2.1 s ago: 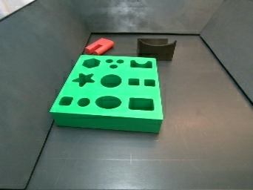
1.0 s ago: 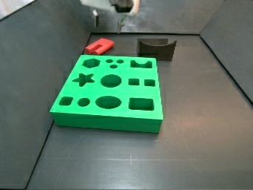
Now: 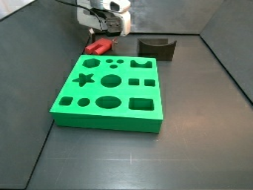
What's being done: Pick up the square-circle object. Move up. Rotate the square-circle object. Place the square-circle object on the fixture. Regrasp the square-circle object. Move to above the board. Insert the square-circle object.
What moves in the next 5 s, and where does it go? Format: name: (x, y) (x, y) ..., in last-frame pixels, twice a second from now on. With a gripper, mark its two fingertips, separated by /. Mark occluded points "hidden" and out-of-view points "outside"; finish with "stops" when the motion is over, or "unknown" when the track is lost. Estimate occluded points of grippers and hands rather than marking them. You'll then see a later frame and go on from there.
red two-pronged square-circle block: (99, 46) (98, 46) (98, 45) (97, 44) (99, 34) (101, 25) (101, 21) (102, 20) (103, 19) stops
gripper: (113, 49)/(95, 44) (108, 47)/(100, 45) (106, 47)/(98, 45) (107, 44)/(99, 41) (106, 33)/(98, 31) (116, 22)/(107, 20) (114, 23)/(107, 20) (113, 24)/(108, 20) (111, 24)/(110, 20) (109, 24)/(112, 20) (108, 23)/(113, 20)

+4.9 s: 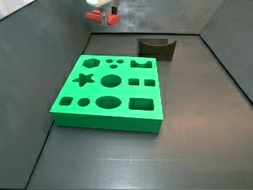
red two-pronged square-circle block: (103, 18) (106, 17) (109, 17) (110, 17) (109, 22) (110, 36) (111, 41) (111, 43) stops
gripper: (108, 23)/(113, 20) (107, 23)/(114, 21) (106, 22)/(115, 21) (106, 22)/(116, 22) (105, 26)/(115, 26) (106, 40)/(116, 40) (102, 46)/(122, 47) (101, 35)/(122, 35) (99, 19)/(122, 20) (99, 22)/(121, 20) (101, 24)/(119, 19)

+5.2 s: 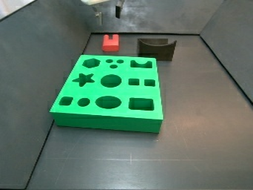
gripper: (102, 24)/(118, 19) (105, 25)/(115, 18) (109, 26)/(111, 17) (113, 26)/(107, 17) (117, 25)/(104, 18) (120, 24)/(101, 19) (121, 23)/(99, 20) (122, 22)/(99, 21) (121, 34)/(99, 33) (121, 46)/(101, 44) (117, 48)/(107, 47)

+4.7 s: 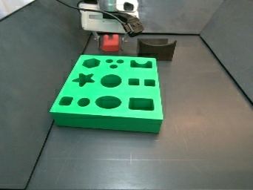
red two-pronged square-circle block: (111, 43) (111, 35) (111, 27) (109, 11) (108, 0) (121, 0) (134, 0) (146, 1) (152, 3) (155, 5) (158, 8)
gripper: (122, 49)/(101, 48) (116, 43)/(107, 43) (116, 31)/(106, 31) (116, 15)/(105, 15) (115, 0)/outside outside outside outside/(142, 1) (163, 5)/(151, 6) (168, 5)/(155, 6) (168, 6)/(155, 6)

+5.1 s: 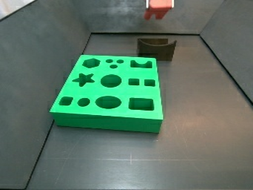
red two-pronged square-circle block: (158, 8) (157, 29) (157, 41) (157, 44) stops
gripper: (167, 9)/(155, 9) (164, 31)/(153, 31) (164, 44)/(153, 44) (168, 45)/(148, 44) (174, 32)/(149, 31) (178, 13)/(151, 12) (182, 2)/outside (181, 2)/outside (180, 2)/outside outside outside

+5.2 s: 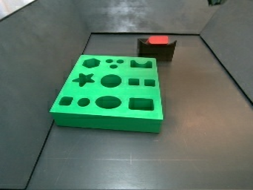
red two-pronged square-circle block: (157, 44) (157, 44) (157, 44) (157, 44) (157, 44) (157, 44) (148, 29) (137, 11) (123, 0) (122, 0) (121, 1)
gripper: outside outside (169, 19)/(144, 18) (167, 35)/(144, 35) (167, 43)/(144, 43) (160, 44)/(150, 44) (152, 32)/(142, 32) (142, 13)/(131, 13) outside outside outside

